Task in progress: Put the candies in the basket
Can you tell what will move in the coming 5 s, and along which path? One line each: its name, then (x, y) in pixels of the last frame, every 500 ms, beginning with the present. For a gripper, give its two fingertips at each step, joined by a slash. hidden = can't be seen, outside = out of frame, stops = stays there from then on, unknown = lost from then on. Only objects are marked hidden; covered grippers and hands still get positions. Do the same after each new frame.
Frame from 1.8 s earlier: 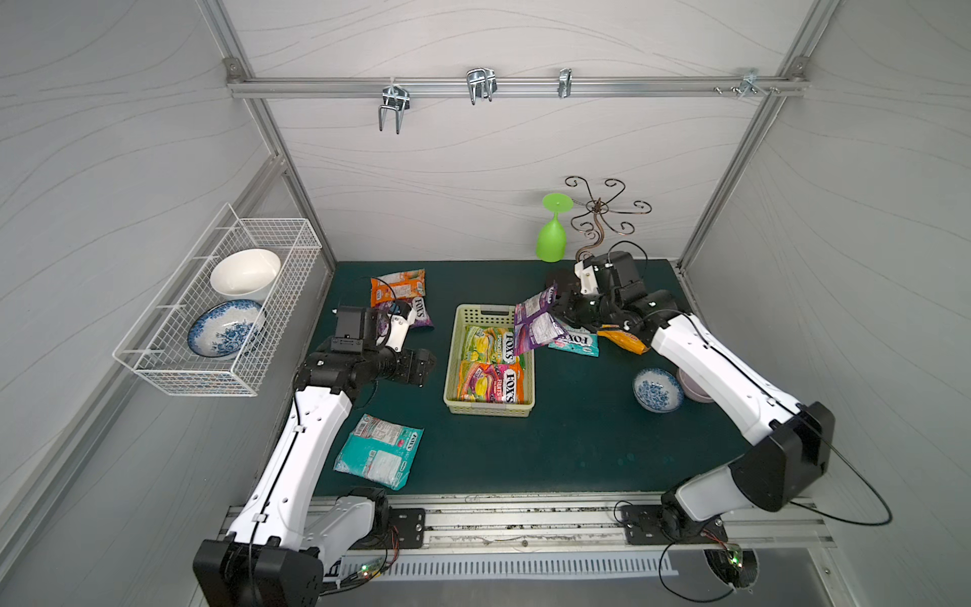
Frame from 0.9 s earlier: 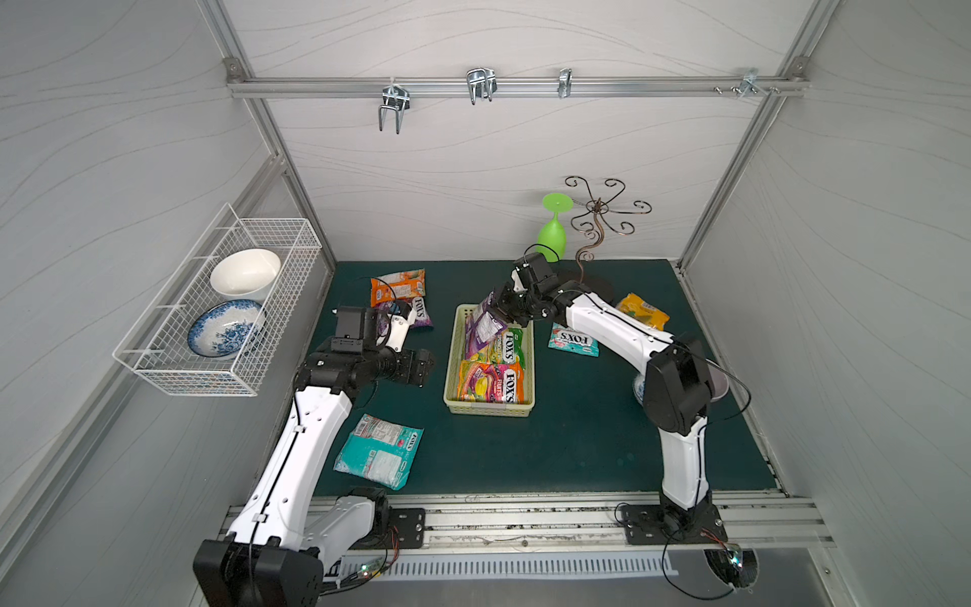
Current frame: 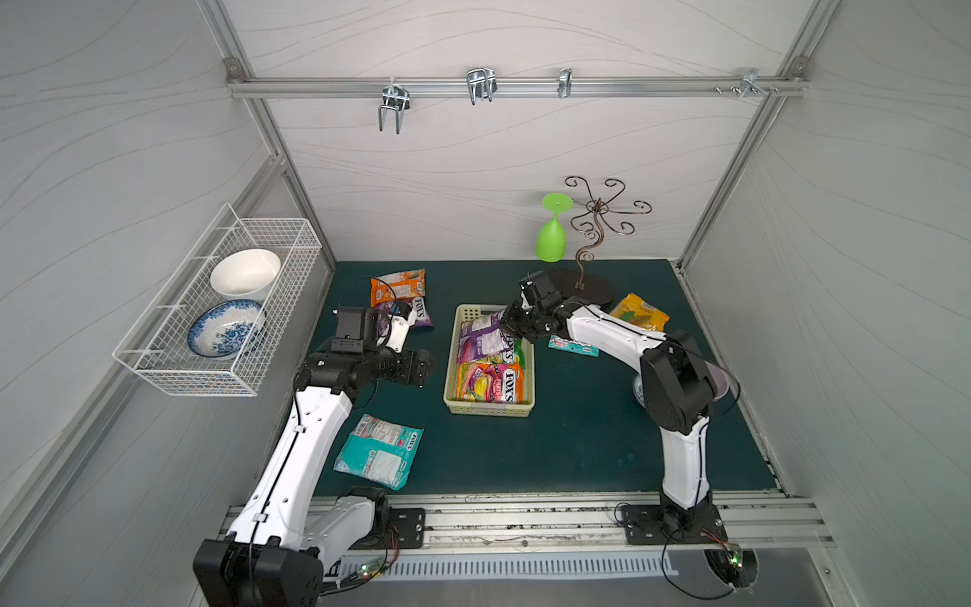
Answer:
left gripper: (434, 357)/(429, 376) (434, 357)/(429, 376) (434, 357)/(429, 376) (434, 357)/(429, 376) (433, 356)/(429, 377) (430, 354)/(426, 378) (427, 352)/(422, 379) (425, 339)/(420, 364) (423, 329)/(416, 352) (420, 324)/(412, 344) (417, 319)/(408, 337)
right gripper: (502, 320)/(505, 328) (510, 319)/(514, 334) (496, 308)/(502, 325) (518, 305)/(522, 323) (536, 302)/(539, 322) (536, 303)/(540, 324) (537, 305)/(541, 326) (558, 305)/(563, 329) (575, 313)/(580, 338) (585, 325)/(590, 350) (595, 338)/(600, 362)

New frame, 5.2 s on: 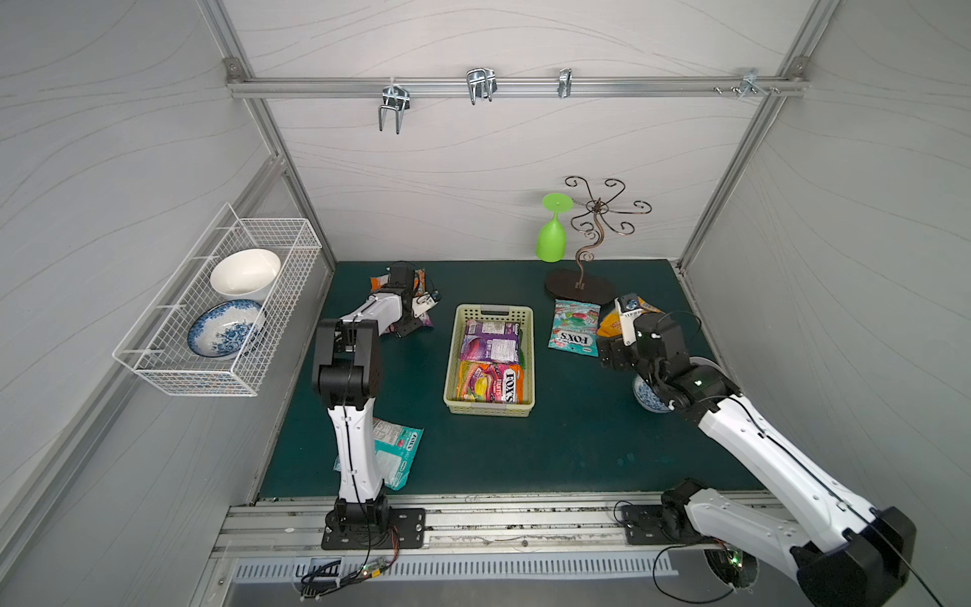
purple Fox's berries candy bag: (404, 314) (401, 314) (398, 315) (415, 326) (436, 340) (455, 352) (464, 361) (473, 370) (480, 376) stops
left gripper: (416, 317)/(407, 334) (409, 324)/(403, 334) (398, 325)/(392, 334) (415, 333)/(409, 341) (438, 343)/(432, 351) (459, 352)/(453, 360) (469, 360)/(462, 368) (479, 369)/(471, 376) (486, 373)/(473, 385) (492, 376)/(473, 393) (460, 359)/(450, 381)
right gripper: (599, 343)/(604, 367) (599, 343)/(604, 367) (599, 343)/(604, 367) (599, 343)/(604, 367) (599, 343)/(604, 367) (599, 343)/(604, 367) (599, 343)/(603, 367) (598, 343)/(602, 367) (596, 343)/(601, 367) (595, 343)/(599, 367) (562, 353)/(572, 375)

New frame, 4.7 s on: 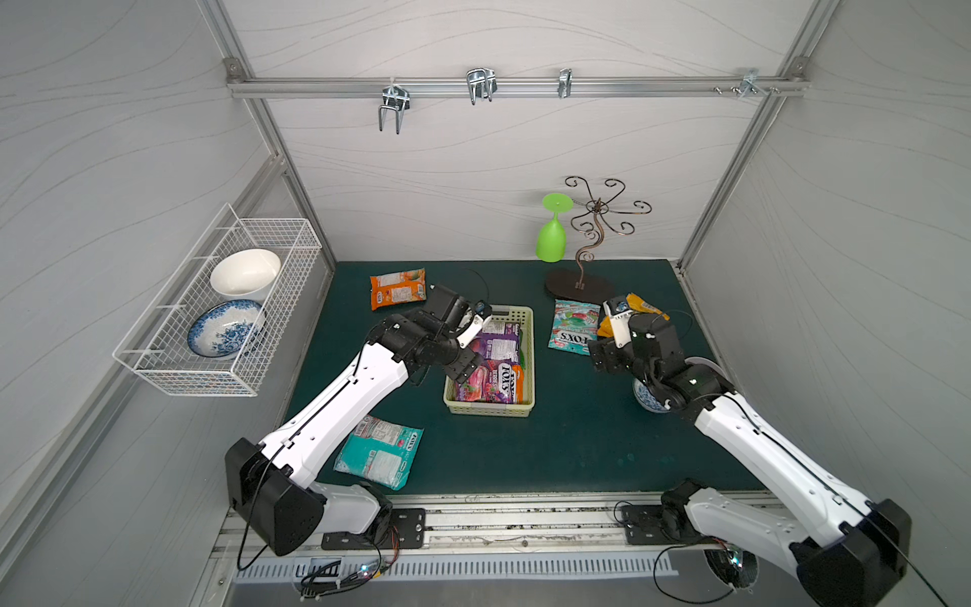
left gripper: (476, 366)/(463, 384) (450, 355)/(441, 378) (429, 348)/(425, 375) stops
right gripper: (589, 346)/(595, 370) (544, 358)/(557, 379) (501, 370)/(519, 385) (473, 366)/(490, 379) (479, 381)/(496, 393) (490, 385)/(507, 398) (496, 388)/(514, 402) (507, 365)/(522, 380) (523, 327)/(533, 344) (536, 313)/(542, 329) (543, 315)/(549, 330)

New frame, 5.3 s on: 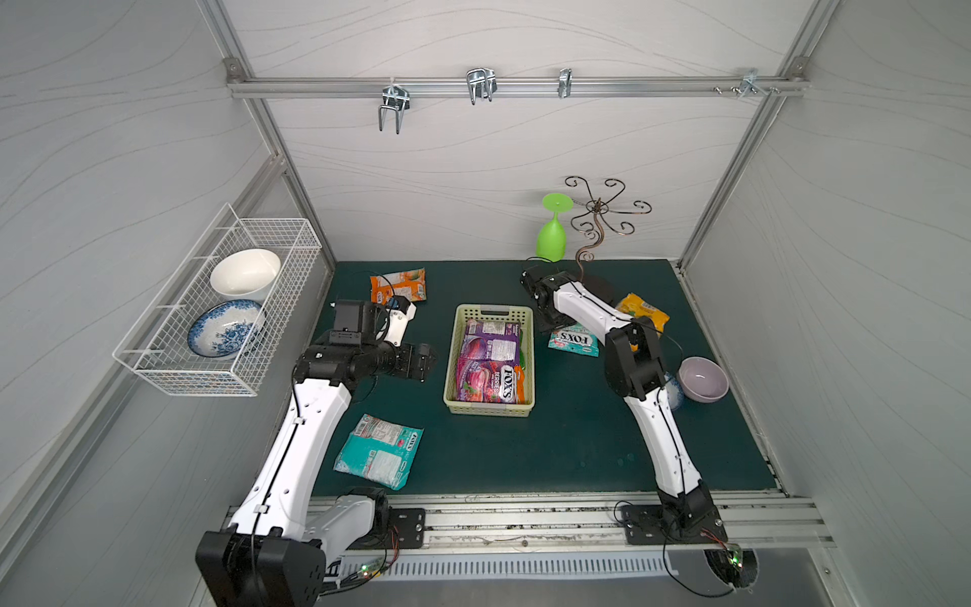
teal Fox's candy bag: (575, 328) (576, 329) (580, 332) (560, 326) (540, 319) (502, 324) (484, 330) (481, 337) (485, 339) stops
left gripper: (432, 349)/(428, 376) (432, 349)/(428, 376) (432, 349)/(428, 376) (432, 349)/(428, 376) (432, 349)/(428, 376) (432, 349)/(427, 376) (431, 349)/(426, 376) (431, 349)/(426, 377) (430, 350)/(425, 377) (427, 366)/(418, 392) (421, 399)/(400, 423)
right gripper: (545, 316)/(551, 331) (549, 321)/(552, 330) (552, 323)/(557, 331) (544, 318)/(549, 326) (536, 316)/(542, 323) (505, 332)/(511, 338) (493, 342)/(499, 346) (492, 348)/(499, 356) (493, 345)/(504, 360) (508, 346)/(523, 366) (543, 353)/(562, 374)

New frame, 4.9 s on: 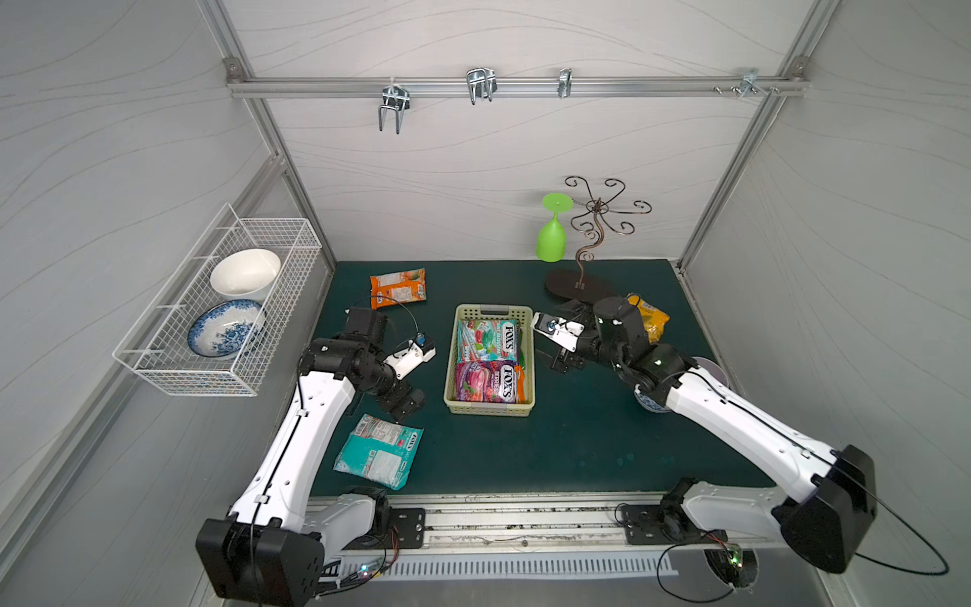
teal candy bag with white labels: (378, 451) (378, 451) (378, 451) (378, 451) (378, 451) (379, 449) (386, 410) (391, 366) (434, 354) (466, 348) (489, 361)
left gripper: (423, 396)/(404, 420) (411, 411)/(385, 432) (401, 420)/(378, 436) (399, 428)/(378, 437) (393, 436)/(382, 437) (387, 426)/(379, 428) (384, 394)/(377, 397) (381, 360)/(373, 364) (425, 342)/(417, 348) (460, 329)/(452, 334) (487, 341)/(479, 344)
right gripper: (539, 352)/(557, 372) (563, 358)/(583, 382) (577, 355)/(592, 382) (578, 355)/(593, 384) (578, 355)/(593, 384) (578, 355)/(593, 384) (581, 354)/(595, 383) (583, 354)/(596, 382) stops

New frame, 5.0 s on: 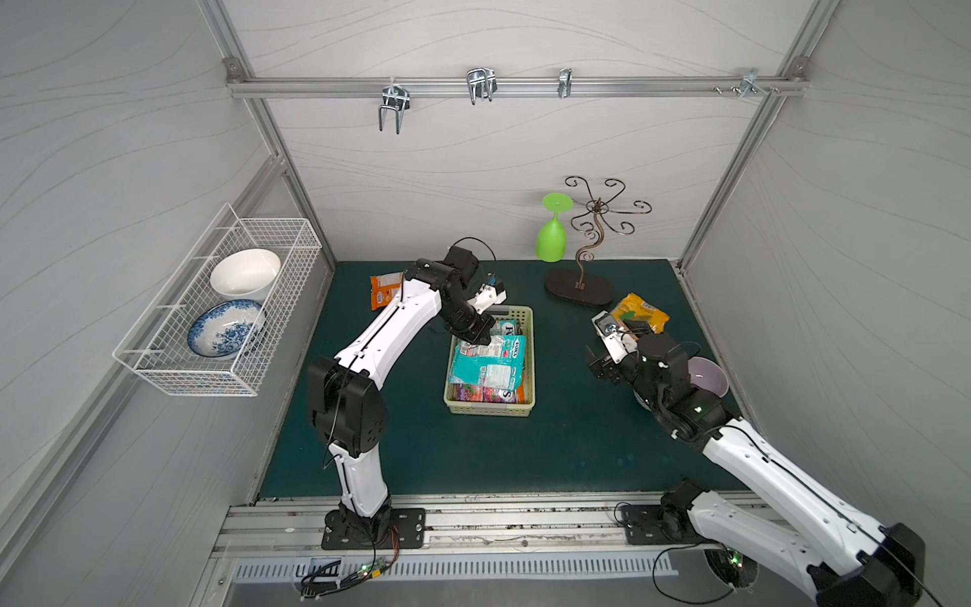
left gripper: (487, 341)/(479, 344) (490, 360)/(482, 363) (492, 365)/(484, 368) (494, 369)/(486, 374) (494, 372)/(485, 377) (487, 364)/(474, 372) (482, 364)/(469, 373) (461, 377)/(449, 392) (445, 380)/(435, 401) (438, 367)/(429, 391) (437, 366)/(429, 390)
right gripper: (587, 349)/(599, 379) (587, 349)/(599, 379) (587, 349)/(599, 379) (586, 349)/(599, 379) (586, 349)/(599, 379) (586, 349)/(599, 379) (586, 351)/(598, 379) (590, 346)/(598, 374) (606, 326)/(609, 350) (609, 307)/(608, 331) (604, 305)/(601, 328)

